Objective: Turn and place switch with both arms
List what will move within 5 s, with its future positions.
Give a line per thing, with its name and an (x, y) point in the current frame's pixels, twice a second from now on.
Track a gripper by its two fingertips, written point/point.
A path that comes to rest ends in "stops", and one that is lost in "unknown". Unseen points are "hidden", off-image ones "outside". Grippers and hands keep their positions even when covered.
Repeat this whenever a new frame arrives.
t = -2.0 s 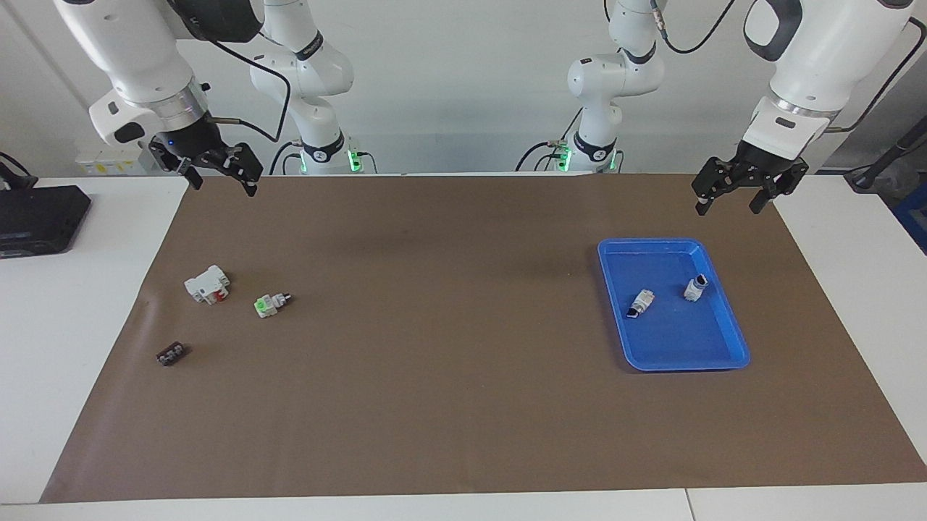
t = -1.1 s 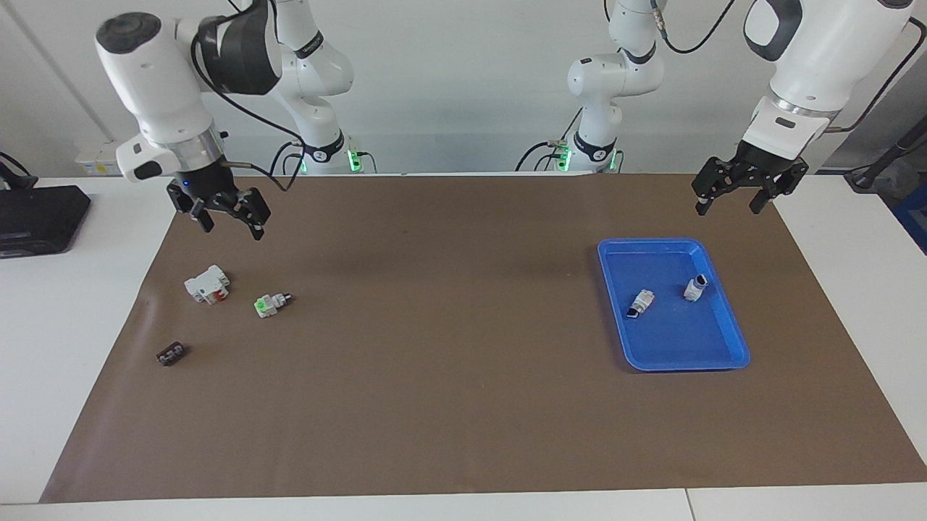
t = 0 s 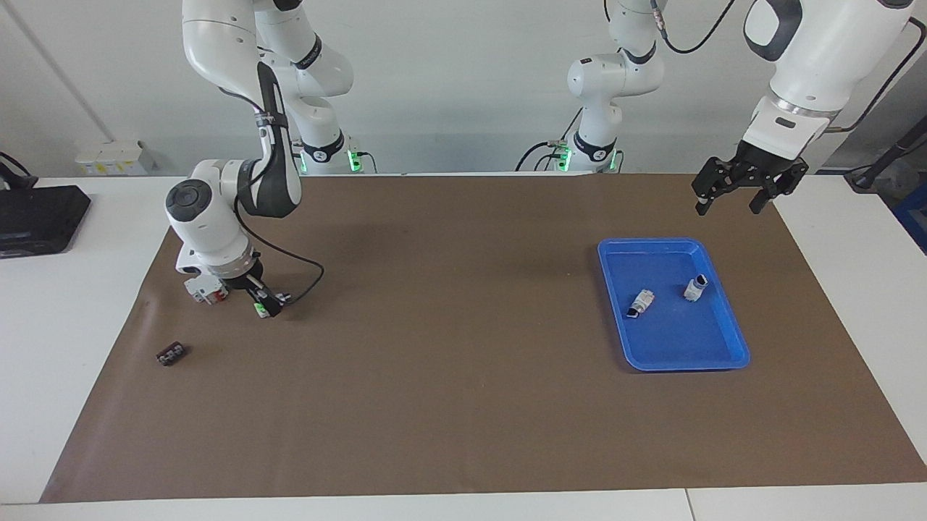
green and white rotary switch: (271, 304) (271, 304) (268, 303) (278, 296) (290, 281) (375, 217) (456, 178) (497, 175) stops
robot's left gripper: (703, 211)/(753, 209) (703, 211)/(753, 209) (703, 211)/(753, 209) (703, 211)/(753, 209) (703, 211)/(753, 209) (696, 207)/(747, 206) (650, 198)/(697, 206) (596, 174)/(627, 196) (542, 165)/(567, 189) (528, 158)/(547, 179) (517, 156)/(530, 171)
robot's right gripper: (253, 290)/(276, 314) (253, 291)/(275, 315) (256, 292)/(275, 314) (270, 298)/(279, 308) (307, 266)/(312, 279) (385, 208)/(387, 223) (455, 169)/(456, 186) (503, 171)/(504, 186) stops

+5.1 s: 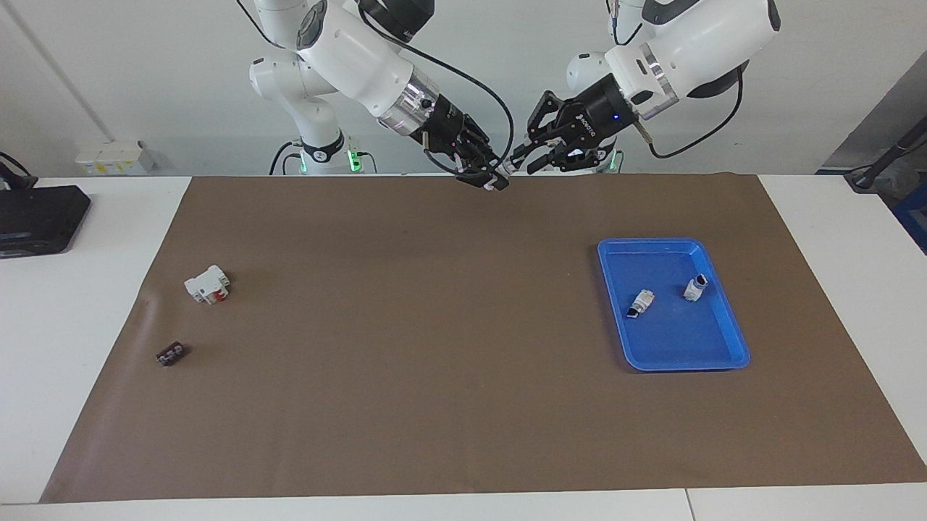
green and white rotary switch: (498, 175) (498, 177) (498, 178) (498, 178) (498, 178) (496, 179) (495, 179) (495, 181) (497, 181) (498, 182) (513, 195)
robot's left gripper: (516, 156)/(528, 170) (515, 157)/(525, 168) (516, 158)/(519, 162) (515, 158)/(519, 162) (512, 159)/(515, 162) (509, 160)/(512, 161) (509, 161)/(510, 160) (509, 162)/(510, 160) (511, 164)/(511, 162) (512, 166)/(512, 163) (529, 179)/(529, 176)
robot's right gripper: (504, 170)/(505, 186) (504, 172)/(506, 187) (503, 173)/(505, 188) (502, 173)/(504, 189) (501, 175)/(502, 190) (499, 176)/(501, 191) (500, 176)/(501, 191) (500, 177)/(501, 192) (501, 178)/(502, 193) (502, 178)/(503, 194) (480, 168)/(492, 197)

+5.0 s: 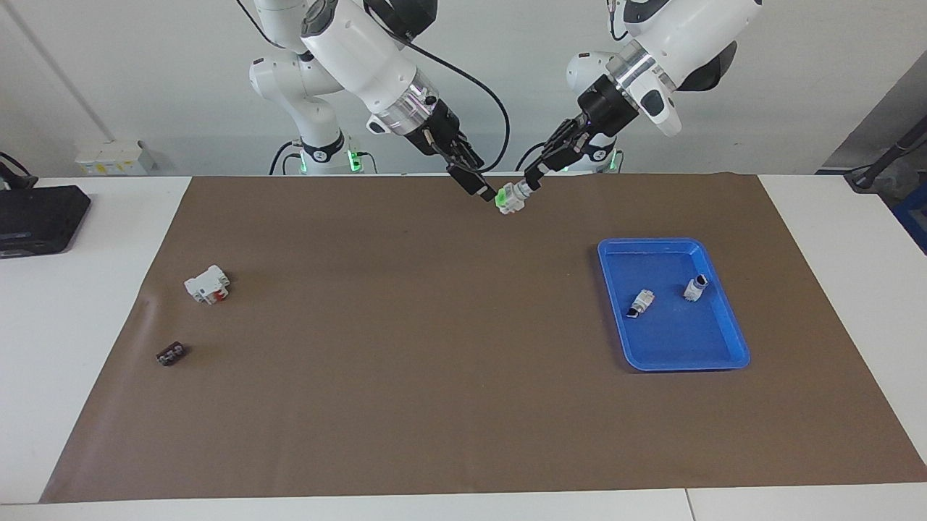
green and white rotary switch: (513, 195) (574, 227) (623, 235) (664, 253) (656, 264) stops
robot's left gripper: (529, 179)/(529, 176) (591, 210)/(591, 208) (666, 219)/(668, 217) (673, 239)/(676, 237) (668, 253)/(682, 249) (680, 232)/(720, 228) (678, 182)/(727, 179) (674, 180)/(726, 177) (678, 186)/(730, 183) (677, 188)/(729, 185) (675, 193)/(727, 190)
robot's right gripper: (480, 168)/(492, 197) (388, 200)/(419, 217) (293, 214)/(338, 225) (231, 201)/(280, 207) (196, 187)/(245, 194) (197, 178)/(247, 185) stops

